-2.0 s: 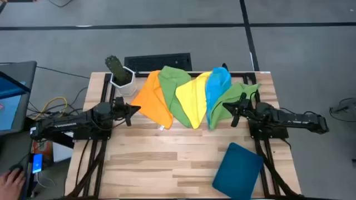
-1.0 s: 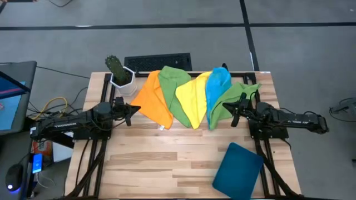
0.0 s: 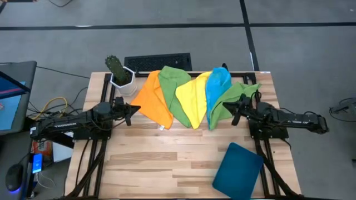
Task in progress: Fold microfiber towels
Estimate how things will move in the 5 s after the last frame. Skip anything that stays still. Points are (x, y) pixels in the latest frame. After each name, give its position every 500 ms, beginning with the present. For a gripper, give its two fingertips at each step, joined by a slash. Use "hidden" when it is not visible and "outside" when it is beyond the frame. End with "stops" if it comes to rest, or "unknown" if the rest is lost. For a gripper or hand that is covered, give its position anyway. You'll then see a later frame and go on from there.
green microfiber towel: (231, 103) (231, 103) (231, 103) (231, 103) (231, 103) (231, 103) (231, 103) (231, 103) (231, 103) (224, 104) (213, 104)
robot's left gripper: (141, 107)/(141, 107) (138, 100)/(138, 100) (133, 91)/(134, 92) (133, 90)/(134, 93) (133, 91)/(134, 93) (133, 90)/(134, 93) (132, 88)/(133, 91) (131, 88)/(133, 90) (133, 90)/(134, 92) (146, 97)/(148, 100) (162, 96)/(165, 100)
robot's right gripper: (222, 103)/(223, 102) (225, 96)/(226, 95) (228, 88)/(231, 85) (230, 86)/(235, 83) (236, 93)/(240, 89) (234, 98)/(238, 93) (233, 101)/(236, 95) (236, 95)/(236, 94) (230, 89)/(230, 89) (209, 86)/(209, 85) (192, 81)/(192, 80)

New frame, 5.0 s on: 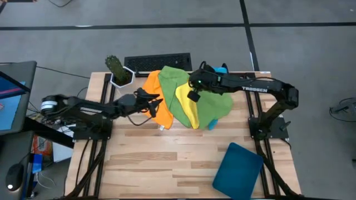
green microfiber towel: (213, 104) (208, 101) (206, 100) (204, 100) (203, 100) (188, 99) (157, 101) (149, 102) stops
robot's left gripper: (162, 96)/(165, 100) (183, 101)/(185, 106) (193, 104)/(195, 108) (194, 107)/(196, 110) (192, 114)/(192, 114) (164, 99)/(164, 99) (135, 86)/(135, 86) (136, 88)/(136, 88) (134, 87)/(134, 87) stops
robot's right gripper: (192, 81)/(192, 80) (190, 74)/(190, 74) (190, 73)/(190, 73) (190, 72)/(190, 72) (194, 70)/(195, 70) (203, 71)/(204, 71) (203, 76)/(203, 76) (184, 89)/(185, 86) (160, 104)/(160, 98) (159, 109)/(158, 103) (159, 110)/(158, 105)

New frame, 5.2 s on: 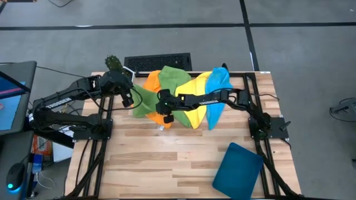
green microfiber towel: (147, 102) (147, 102) (147, 102) (148, 102) (152, 102) (165, 84) (164, 88) (163, 117) (162, 124) stops
robot's left gripper: (134, 86)/(134, 86) (134, 86)/(134, 86) (134, 86)/(134, 86) (133, 85)/(133, 85) (132, 91)/(132, 91) (134, 72)/(134, 72) (132, 92)/(132, 92) (133, 128)/(133, 128) (133, 130)/(133, 130) (134, 125)/(134, 125) (136, 126)/(136, 126)
robot's right gripper: (159, 108)/(158, 103) (159, 107)/(158, 102) (159, 106)/(159, 102) (159, 104)/(159, 104) (178, 84)/(178, 84) (200, 57)/(200, 57) (197, 86)/(197, 85) (196, 130)/(196, 130) (195, 124)/(195, 124) stops

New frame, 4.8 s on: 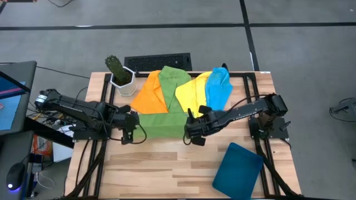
robot's left gripper: (136, 128)/(136, 128) (135, 127)/(135, 127) (137, 122)/(137, 122) (138, 123)/(138, 123) (138, 122)/(138, 122) (139, 118)/(139, 120) (137, 118)/(137, 120) (137, 119)/(137, 121) (137, 114)/(138, 116) (136, 117)/(137, 118) (136, 118)/(136, 118)
robot's right gripper: (197, 124)/(197, 124) (194, 119)/(194, 119) (193, 117)/(193, 116) (193, 117)/(194, 117) (192, 116)/(193, 115) (191, 116)/(191, 114) (191, 111)/(192, 107) (192, 116)/(194, 109) (193, 120)/(194, 113) stops

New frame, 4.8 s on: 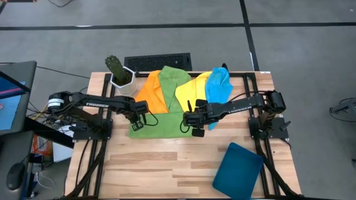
robot's left gripper: (136, 117)/(136, 118) (132, 117)/(132, 117) (138, 114)/(138, 115) (139, 113)/(140, 118) (138, 118)/(138, 120) (133, 117)/(133, 117) (132, 116)/(132, 117) (128, 120)/(130, 123) (133, 131)/(134, 133) (130, 139)/(130, 140) (129, 143)/(129, 144)
robot's right gripper: (195, 121)/(196, 114) (195, 121)/(196, 115) (194, 121)/(195, 115) (194, 121)/(195, 115) (194, 121)/(195, 115) (193, 122)/(194, 116) (188, 128)/(188, 122) (185, 135)/(186, 129) (186, 137)/(186, 133) (187, 143)/(187, 139) (187, 136)/(188, 132)

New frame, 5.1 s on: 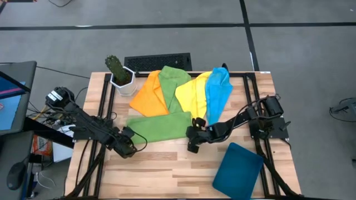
green microfiber towel: (159, 128) (163, 140) (165, 148) (166, 148) (166, 148) (166, 148) (166, 148) (166, 148) (166, 148) (165, 148) (162, 147)
robot's left gripper: (129, 145)/(129, 145) (131, 156)/(131, 157) (133, 159)/(133, 159) (152, 152)/(152, 152) (160, 154)/(160, 154) (165, 153)/(165, 153) (169, 156)/(169, 156) (173, 160)/(173, 160) (174, 162)/(174, 162) (174, 162)/(174, 162) (171, 162)/(171, 162)
robot's right gripper: (187, 137)/(188, 133) (190, 152)/(191, 148) (190, 163)/(191, 159) (195, 164)/(196, 160) (197, 165)/(198, 160) (197, 164)/(197, 159) (196, 165)/(197, 159) (196, 163)/(196, 158) (196, 161)/(196, 158) (187, 158)/(187, 157) (180, 153)/(180, 153)

